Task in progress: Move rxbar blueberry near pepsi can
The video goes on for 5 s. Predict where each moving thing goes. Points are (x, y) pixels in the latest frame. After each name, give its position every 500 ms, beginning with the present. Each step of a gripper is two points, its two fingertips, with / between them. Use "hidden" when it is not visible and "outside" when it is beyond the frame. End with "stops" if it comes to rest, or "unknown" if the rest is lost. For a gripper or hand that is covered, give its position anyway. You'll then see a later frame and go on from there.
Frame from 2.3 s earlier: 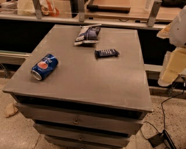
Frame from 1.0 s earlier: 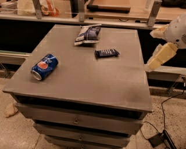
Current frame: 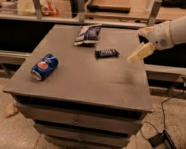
robot gripper with yellow fingers: (129, 61)/(138, 31) (122, 57)/(132, 30) (117, 56)/(126, 31) (113, 55)/(121, 32) (111, 58)/(117, 34) (109, 60)/(113, 36) (108, 62)/(110, 40) (107, 63)/(108, 44) (106, 61)/(108, 45) (106, 59)/(107, 48) (106, 57)/(107, 49)

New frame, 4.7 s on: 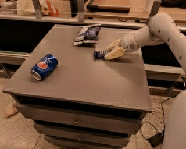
dark blue rxbar snack bar: (105, 54) (106, 55) (107, 56) (100, 60) (90, 63) (84, 64) (77, 64) (72, 64) (70, 65) (68, 66) (66, 70)
robot gripper with yellow fingers: (106, 58)/(107, 49) (106, 58)/(107, 49) (108, 60)/(109, 50) (101, 64)/(103, 53) (91, 67)/(94, 57) (83, 67)/(88, 57) (76, 67)/(81, 58) (71, 68)/(77, 59) (69, 68)/(75, 60) (67, 70)/(73, 61) (64, 73)/(70, 64)

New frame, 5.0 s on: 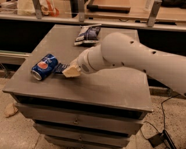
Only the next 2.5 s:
robot gripper with yellow fingers: (64, 73)/(70, 64) (62, 75)/(69, 66) (60, 77)/(71, 65) (61, 79)/(77, 62) (63, 79)/(87, 57) (77, 71)/(104, 48)

